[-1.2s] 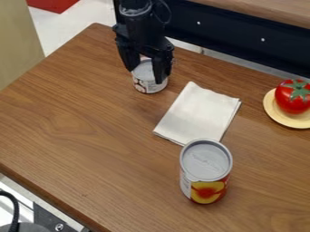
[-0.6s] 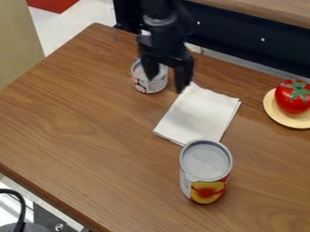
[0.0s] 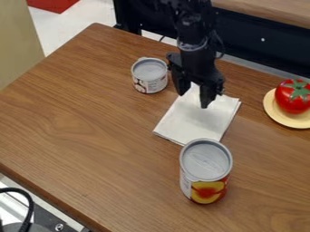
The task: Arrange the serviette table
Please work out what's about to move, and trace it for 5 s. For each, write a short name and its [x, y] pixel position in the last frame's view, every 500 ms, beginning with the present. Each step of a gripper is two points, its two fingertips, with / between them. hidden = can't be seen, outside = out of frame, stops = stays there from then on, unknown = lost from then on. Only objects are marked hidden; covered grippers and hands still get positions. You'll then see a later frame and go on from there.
white folded napkin: [198, 117] [198, 117] [198, 117] [198, 117] [194, 120] [177, 120] [159, 120] [142, 120] [123, 122] [105, 125] [91, 127]
black robot gripper: [182, 94]/[205, 107] [191, 104]/[200, 110] [196, 111]/[201, 113] [195, 117]/[199, 119] [191, 120]/[195, 123] [175, 120]/[178, 123] [158, 120]/[161, 123] [141, 120]/[143, 123] [122, 123]/[125, 126] [103, 126]/[106, 129] [90, 124]/[93, 127]

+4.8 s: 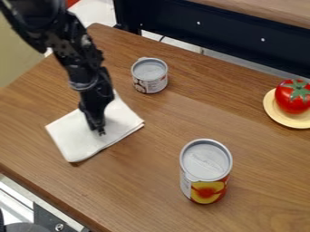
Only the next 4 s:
white folded napkin: [93, 126] [87, 128] stops
black robot gripper: [92, 127]/[94, 130] [88, 120]/[91, 123] [96, 115]/[100, 118] [117, 110]/[120, 113] [136, 102]/[140, 105] [146, 100]/[153, 105] [151, 102]/[163, 111] [156, 104]/[173, 117] [159, 105]/[179, 121]

